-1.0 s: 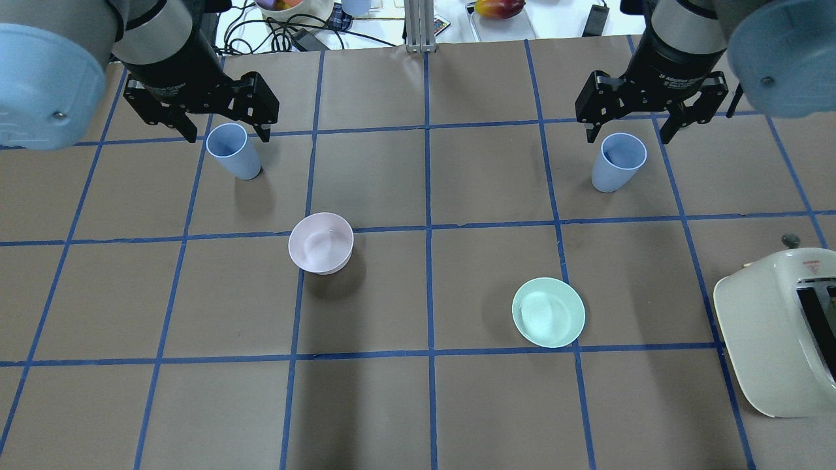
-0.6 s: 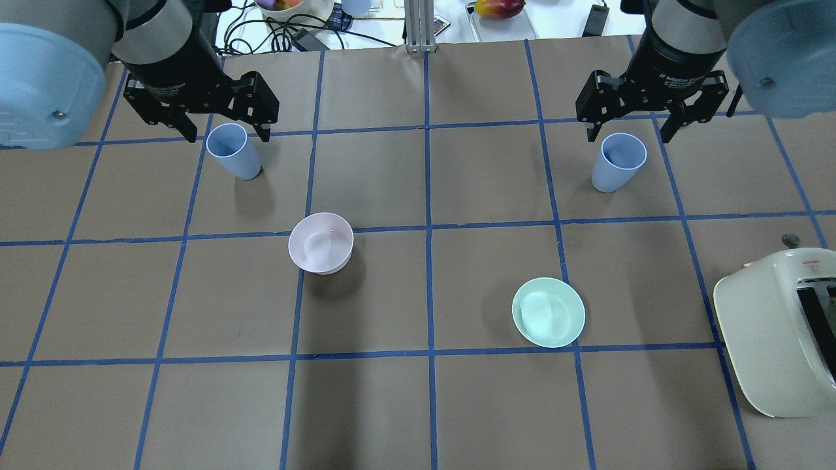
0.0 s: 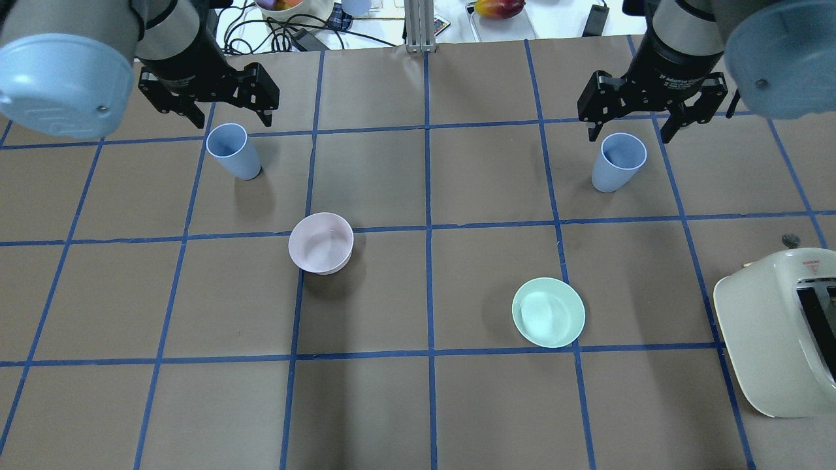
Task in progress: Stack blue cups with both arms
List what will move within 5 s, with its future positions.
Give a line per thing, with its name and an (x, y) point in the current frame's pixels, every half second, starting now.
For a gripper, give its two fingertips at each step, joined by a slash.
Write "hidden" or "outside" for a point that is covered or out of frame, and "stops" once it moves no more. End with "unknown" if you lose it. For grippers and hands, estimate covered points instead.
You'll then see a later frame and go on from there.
blue cup: (234, 150) (234, 150) (234, 150) (237, 154) (289, 131) (392, 161) (424, 242) (430, 267) stops
blue cup: (618, 162) (618, 162) (618, 162) (618, 162) (618, 162) (618, 162) (618, 162) (621, 161) (626, 159) (614, 145) (524, 181)
robot's left gripper: (206, 123)/(267, 121) (219, 123)/(267, 124) (232, 144)/(269, 146) (251, 149)/(258, 150) (302, 120)/(304, 120) (414, 148)/(416, 148) (446, 240)/(448, 240) (438, 258)/(454, 256) (395, 213)/(447, 201) (282, 132)/(347, 125) (241, 133)/(307, 124)
robot's right gripper: (593, 136)/(660, 138) (597, 134)/(662, 137) (612, 135)/(674, 139) (630, 111)/(685, 115) (635, 119)/(686, 119) (632, 144)/(681, 142) (623, 164)/(668, 161) (628, 165)/(661, 162) (645, 157)/(647, 157) (633, 146)/(636, 146) (549, 178)/(552, 178)

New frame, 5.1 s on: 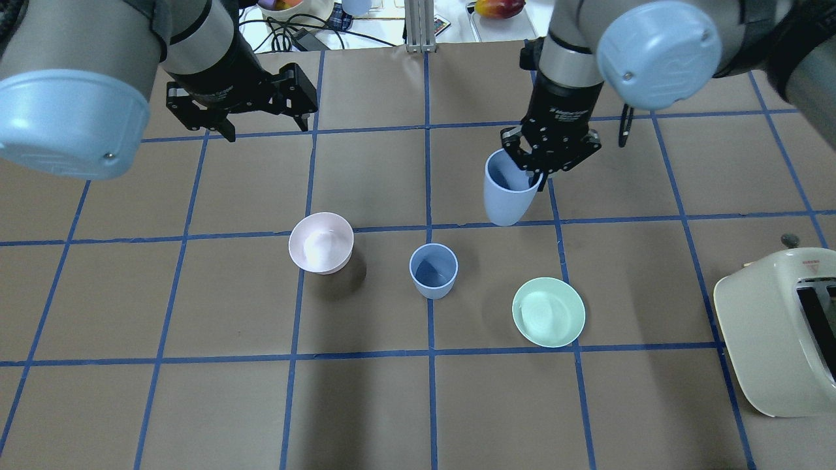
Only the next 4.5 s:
blue cup: (509, 187) (448, 235) (436, 245) (432, 245) (430, 249) (435, 258) stops
robot's left gripper: (237, 135)/(303, 125) (220, 140)/(286, 129) (219, 144)/(285, 133) stops
robot's right gripper: (534, 187)/(537, 187) (471, 235)/(474, 235) (462, 244)/(465, 244) (456, 244)/(459, 244) (455, 248)/(458, 248) (456, 245)/(461, 245) (434, 209)/(487, 213) (485, 131)/(548, 140) (550, 113)/(618, 117) (596, 117)/(668, 124)

